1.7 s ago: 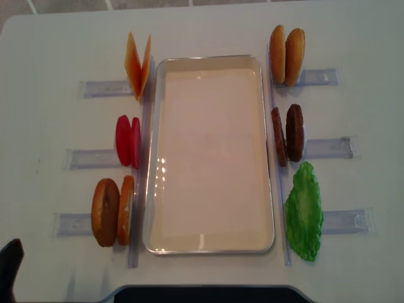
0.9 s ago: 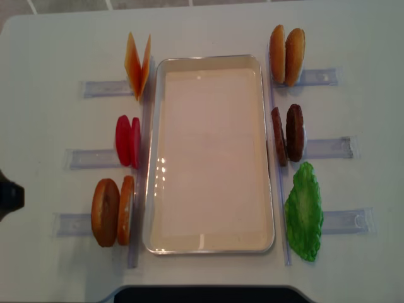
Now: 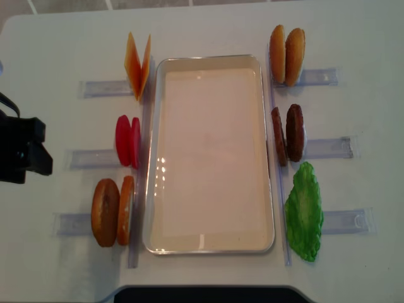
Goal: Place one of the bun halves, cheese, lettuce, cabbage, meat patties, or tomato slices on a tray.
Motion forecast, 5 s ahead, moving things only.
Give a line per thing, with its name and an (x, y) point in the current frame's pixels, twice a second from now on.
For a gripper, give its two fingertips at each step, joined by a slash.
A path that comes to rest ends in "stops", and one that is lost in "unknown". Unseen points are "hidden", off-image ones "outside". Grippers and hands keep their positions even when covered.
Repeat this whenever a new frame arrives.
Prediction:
toasted bun half: (126, 210) (126, 210) (126, 210) (126, 210) (126, 210) (126, 210) (126, 210) (126, 210) (124, 214) (149, 184) (174, 155)
black gripper: (49, 174)/(20, 183) (46, 171)/(17, 184) (84, 182)/(54, 192) (102, 187)/(73, 195) (120, 191)/(91, 197) (138, 196)/(110, 200) (143, 198)/(116, 202) (143, 203)/(117, 205) (129, 208)/(116, 206) (150, 176)/(141, 178) (171, 145)/(165, 149)

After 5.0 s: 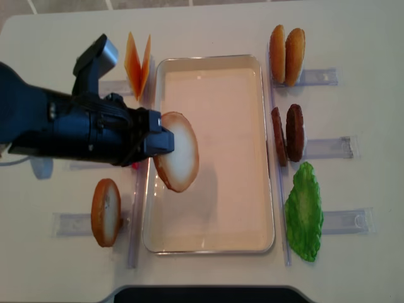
toasted bun half: (176, 152) (198, 156) (210, 159) (209, 161) (208, 160) (207, 164) (206, 168) (205, 172) (205, 170) (203, 174) (203, 174)
black gripper: (173, 142)/(167, 146) (193, 147)/(187, 152) (205, 150)/(199, 156) (204, 152)/(197, 157) (203, 152)/(196, 158) (206, 152)/(194, 163) (209, 154)/(191, 169) (212, 154)/(188, 174) (209, 150)/(184, 164) (202, 138)/(176, 153) (143, 128)/(111, 135)

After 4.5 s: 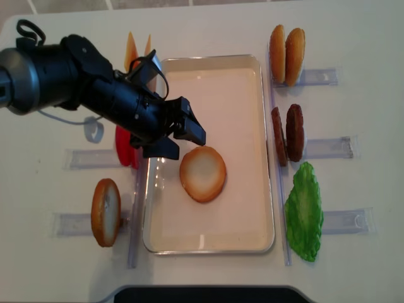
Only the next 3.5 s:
black gripper: (205, 139)/(179, 153) (146, 129)/(113, 136) (82, 129)/(43, 129) (53, 166)/(10, 165) (23, 246)/(1, 246) (17, 267)/(0, 269) (13, 240)/(0, 243) (11, 240)/(0, 244)

